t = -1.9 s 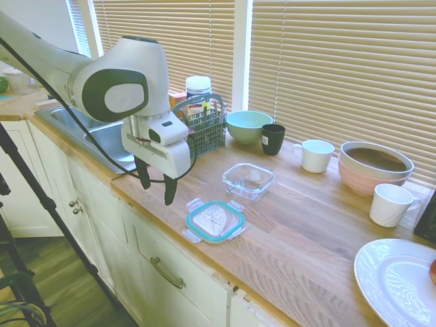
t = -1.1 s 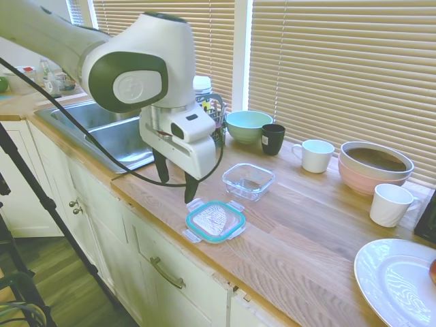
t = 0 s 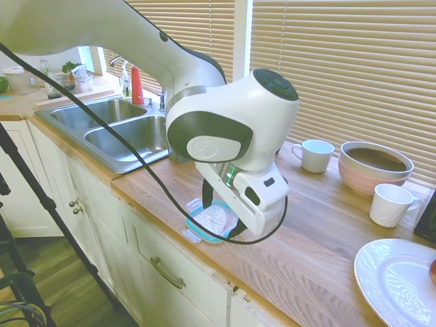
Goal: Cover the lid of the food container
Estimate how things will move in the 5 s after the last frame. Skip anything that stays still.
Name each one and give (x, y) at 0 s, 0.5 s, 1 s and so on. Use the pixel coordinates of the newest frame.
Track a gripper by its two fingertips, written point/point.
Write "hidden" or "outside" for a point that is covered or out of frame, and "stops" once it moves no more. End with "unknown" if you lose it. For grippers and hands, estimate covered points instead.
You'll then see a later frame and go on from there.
clear lid with teal rim: (215, 221) (215, 221) (215, 221) (215, 221) (214, 220) (213, 219) (212, 218) (211, 217) (223, 213) (235, 207) (247, 200)
gripper: (231, 234)/(209, 207) (233, 242)/(213, 215) (241, 244)/(221, 216) (243, 234)/(222, 208) (240, 231)/(220, 206) (237, 231)/(221, 210) (235, 234)/(226, 222) (230, 231)/(229, 228) (235, 222)/(235, 222) (243, 202)/(243, 202) (251, 179)/(251, 179)

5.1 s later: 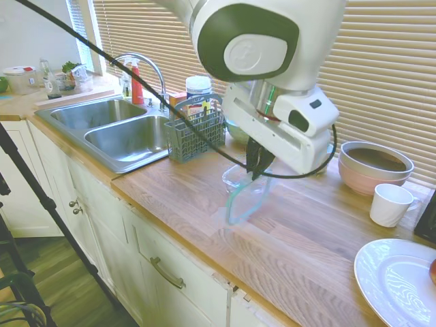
clear lid with teal rim: (249, 198) (268, 183) (283, 174) (281, 171) (270, 165) (264, 164) (259, 165) (256, 167) (256, 170) (257, 174) (259, 175)
clear glass food container: (248, 182) (248, 182) (248, 182) (248, 182) (248, 182) (248, 182) (251, 183) (251, 182) (253, 182) (256, 181) (258, 182)
gripper: (253, 176)/(253, 176) (271, 157)/(271, 157) (290, 146)/(290, 146) (287, 142)/(287, 142) (275, 136)/(275, 136) (262, 135)/(262, 135) (247, 138)/(247, 138) (240, 144)/(240, 144) (237, 150)/(237, 150) (236, 159)/(236, 159) (237, 163)/(237, 163)

